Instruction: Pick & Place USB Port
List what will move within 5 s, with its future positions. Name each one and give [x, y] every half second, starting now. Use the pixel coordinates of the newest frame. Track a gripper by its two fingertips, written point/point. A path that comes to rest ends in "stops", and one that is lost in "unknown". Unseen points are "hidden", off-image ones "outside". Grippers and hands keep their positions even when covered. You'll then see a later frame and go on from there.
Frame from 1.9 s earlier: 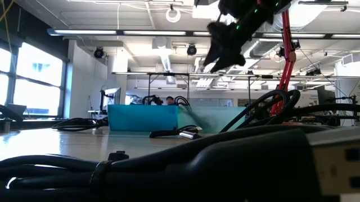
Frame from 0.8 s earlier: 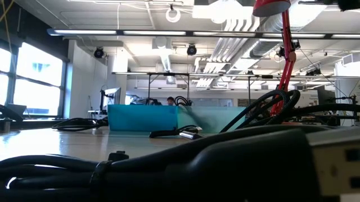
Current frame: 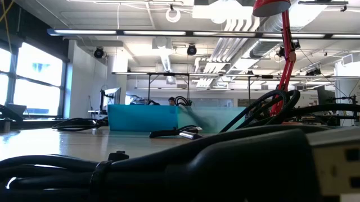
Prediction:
small black USB adapter cable: hidden hidden hidden hidden hidden hidden [222, 49] [215, 63] [204, 86] [203, 121] [204, 122]
robot's left gripper: outside [96, 7]/[83, 4] [95, 4]/outside [95, 4]/outside [94, 5]/outside [95, 5]/outside outside [109, 1]/outside [100, 22]/[92, 19] [91, 32]/[83, 32] [70, 58]/[55, 58]
robot's right gripper: outside outside outside outside outside outside [238, 40]/[238, 40] [205, 60]/[205, 60] [204, 85]/[205, 86] [195, 73]/[201, 78] [179, 47]/[184, 54]

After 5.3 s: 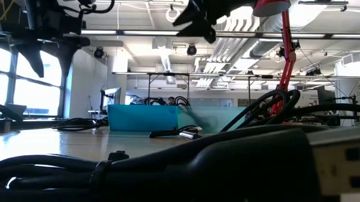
coiled black USB cable: [80, 124] [80, 124] [80, 124] [80, 124] [80, 124] [77, 123] [74, 123] [70, 122] [98, 108] [126, 94] [145, 87]
robot's left gripper: [66, 76]/[43, 76] [70, 100]/[49, 98] [81, 105]/[65, 100] [95, 103]/[83, 99] [83, 115]/[72, 112] [75, 129]/[63, 130] [70, 133]/[69, 134] [67, 120]/[67, 120] [111, 61]/[111, 61] [134, 72]/[134, 72] [142, 87]/[142, 87]
robot's right gripper: [175, 26]/[178, 35] outside outside outside outside outside outside outside outside stops

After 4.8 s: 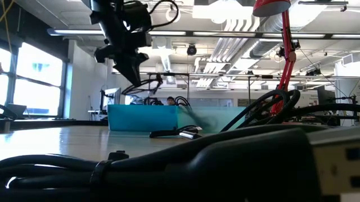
coiled black USB cable: [142, 86] [146, 88] [147, 109] [146, 109] hidden hidden hidden hidden hidden hidden hidden
robot's left gripper: [139, 85]/[139, 85] [142, 87]/[142, 87] [145, 87]/[140, 87] [120, 35]/[114, 29] outside outside outside outside outside outside outside

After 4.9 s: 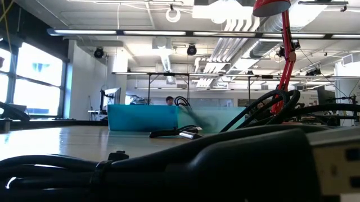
bundled black USB cable: hidden hidden [125, 48] [141, 77] [154, 102] [156, 109] stops
robot's left gripper: outside [30, 87]/[30, 87] [133, 47]/[133, 47] [149, 78]/[149, 78] [155, 102]/[156, 102] [152, 86]/[153, 84] [157, 37]/[154, 28] [158, 53]/[158, 49] [160, 102]/[159, 102] [164, 125]/[164, 127] [156, 138]/[155, 139]

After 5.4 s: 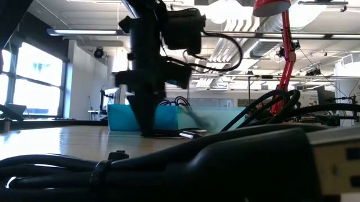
short folded black USB cable: [173, 132] [185, 47] hidden hidden hidden hidden hidden hidden hidden hidden hidden
robot's left gripper: [148, 131]/[148, 131] [170, 51]/[170, 51] outside outside outside outside outside outside outside outside outside

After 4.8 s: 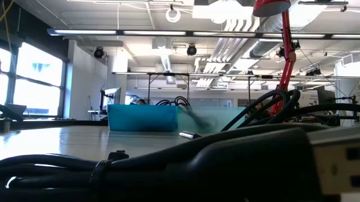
short folded black USB cable: hidden [235, 8] [221, 54] [213, 96] [209, 113] stops
robot's left gripper: outside outside [173, 7]/[171, 4] [160, 11]/[157, 8] [160, 9]/[156, 6] outside [205, 50]/[200, 46] [231, 79]/[225, 74] [244, 90]/[240, 87] [241, 103]/[238, 99] outside
robot's right gripper: outside outside/[238, 0] [219, 60]/[219, 60] [216, 71]/[217, 72] [222, 61]/[223, 61] outside outside outside outside outside outside

